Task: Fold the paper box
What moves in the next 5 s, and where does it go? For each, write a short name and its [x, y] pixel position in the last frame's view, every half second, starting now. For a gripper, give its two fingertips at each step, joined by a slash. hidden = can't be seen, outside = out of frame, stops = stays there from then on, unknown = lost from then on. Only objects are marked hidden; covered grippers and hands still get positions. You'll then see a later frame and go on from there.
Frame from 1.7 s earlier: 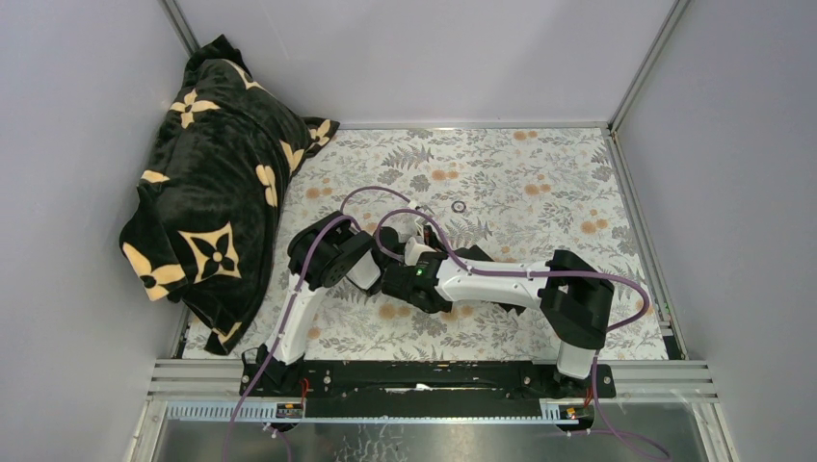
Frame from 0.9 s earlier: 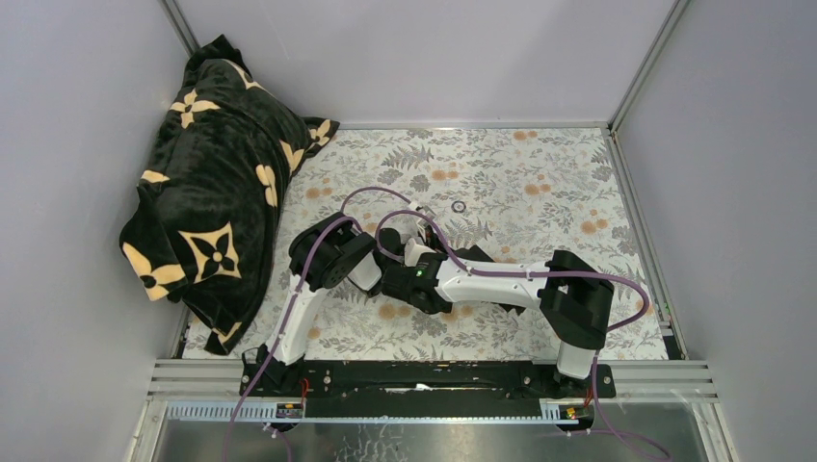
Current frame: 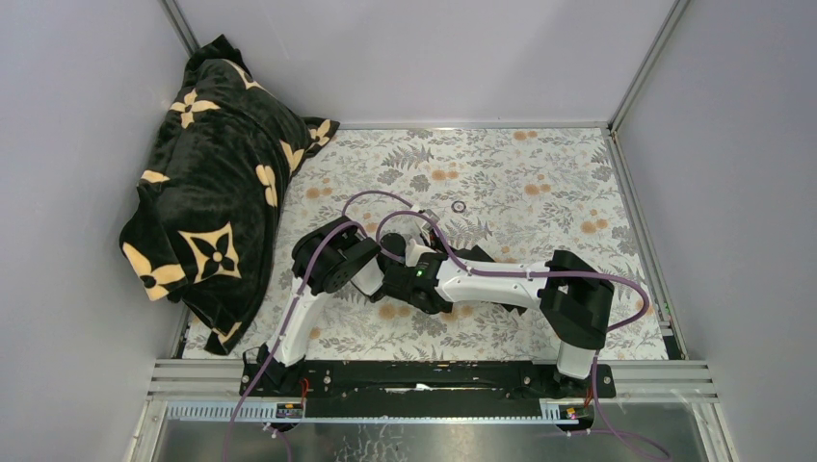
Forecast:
black paper box: [471, 272] [474, 273] [476, 273] [479, 272] [486, 270] [492, 269] [497, 270] [484, 265] [463, 267] [459, 281] [461, 288]
robot's left gripper: [463, 250]/[470, 257] [462, 248]/[469, 254] [463, 248]/[471, 254] [468, 246]/[476, 252] [476, 242]/[484, 249] [482, 239]/[490, 246] [486, 234]/[493, 240] [478, 231]/[485, 236] [439, 207]/[447, 213] [420, 224]/[429, 229] [434, 237]/[442, 242]
robot's right gripper: [477, 271]/[477, 271] [479, 272]/[479, 272] [480, 273]/[480, 273] [484, 273]/[484, 273] [492, 270]/[492, 270] [497, 268]/[497, 268] [496, 272]/[496, 272] [485, 276]/[485, 276] [455, 254]/[455, 254] [470, 273]/[470, 273] [473, 273]/[473, 273]

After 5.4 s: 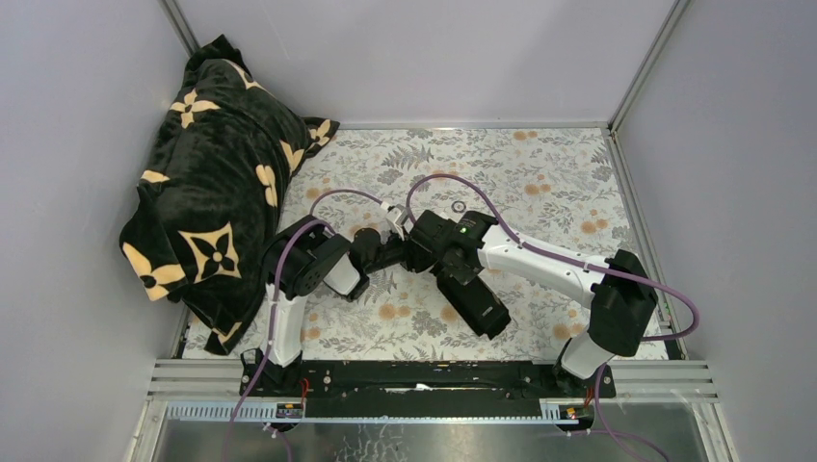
robot's left gripper: [432, 245]/[441, 250] [437, 249]/[444, 254] [443, 257]/[449, 263] [443, 258]/[449, 264] [447, 259]/[452, 265] [449, 263]/[454, 269] [454, 259]/[459, 265] [451, 252]/[456, 259] [451, 252]/[455, 258] [445, 254]/[450, 260] [449, 258]/[454, 265]

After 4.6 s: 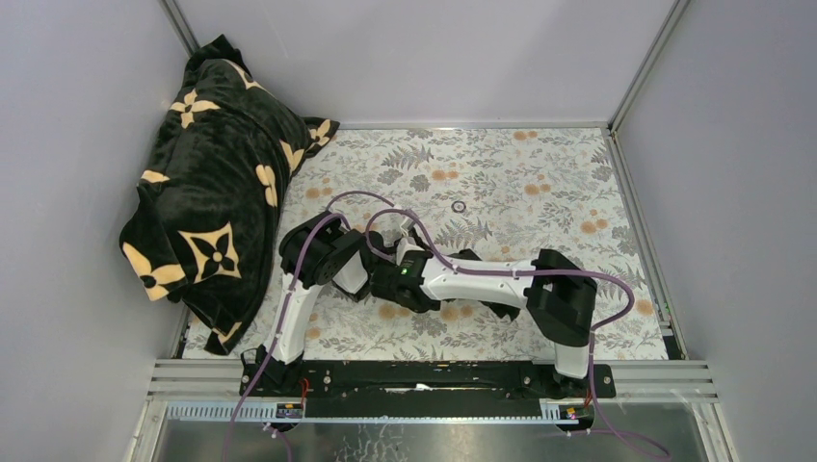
black paper box: [466, 280] [465, 280] [466, 280] [470, 280] [475, 278] [484, 271] [490, 269] [495, 268] [498, 267] stops
robot's left gripper: [445, 254]/[450, 260] [449, 260]/[454, 267] [454, 259]/[459, 266] [462, 258]/[467, 265] [467, 254]/[472, 261] [474, 247]/[480, 254] [480, 241]/[486, 248] [484, 240]/[490, 246] [487, 239]/[491, 243] [486, 238]/[491, 240] [478, 240]/[483, 242]
robot's right gripper: [470, 272]/[470, 272] [465, 278]/[465, 278] [466, 280]/[466, 280] [471, 283]/[471, 283] [473, 281]/[473, 281] [482, 273]/[482, 273] [488, 266]/[488, 265] [488, 264]/[489, 264] [489, 262]/[489, 261] stops

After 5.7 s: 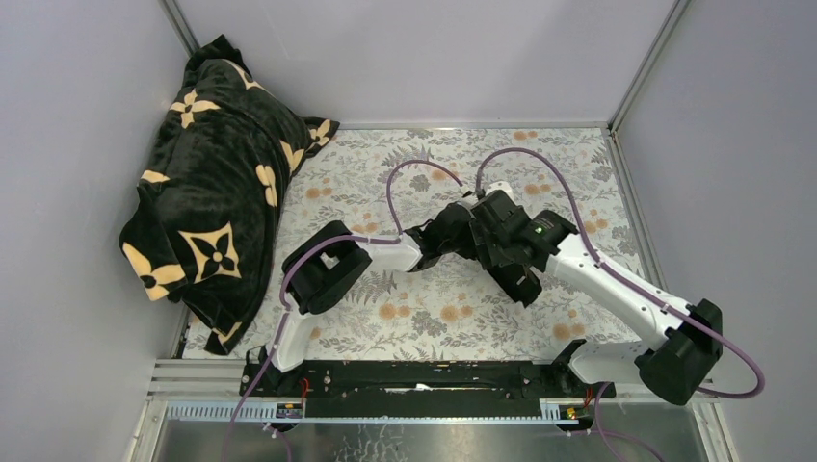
black paper box: [503, 263] [500, 255] [495, 256] [493, 263] [493, 274] [494, 285] [496, 288] [501, 288] [503, 284] [501, 277] [496, 274]
robot's left gripper: [478, 240]/[482, 242] [469, 241]/[471, 242] [454, 247]/[456, 249] [453, 250]/[454, 251] [452, 260]/[454, 263] [462, 266]/[465, 271] [465, 266]/[470, 272] [473, 265]/[473, 266] [475, 261]/[475, 261] [469, 260]/[469, 260] [460, 259]/[460, 259]
robot's right gripper: [488, 257]/[514, 248] [499, 251]/[526, 246] [512, 247]/[542, 245] [506, 259]/[526, 257] [499, 266]/[519, 264] stops

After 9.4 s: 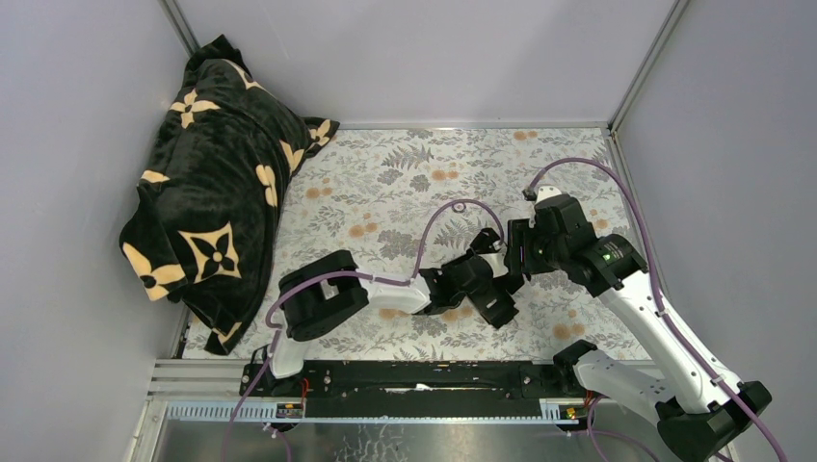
black paper box: [488, 280] [488, 280] [486, 278] [481, 274] [473, 271] [467, 271] stops
robot's left gripper: [460, 259]/[460, 260] [458, 260]/[458, 260] [458, 259]/[458, 259] [450, 256]/[451, 257] [441, 259]/[444, 262] [435, 253]/[447, 265] [435, 242]/[451, 256] [435, 247]/[447, 259] [431, 251]/[440, 260] [432, 263]/[436, 267] [433, 259]/[440, 267]

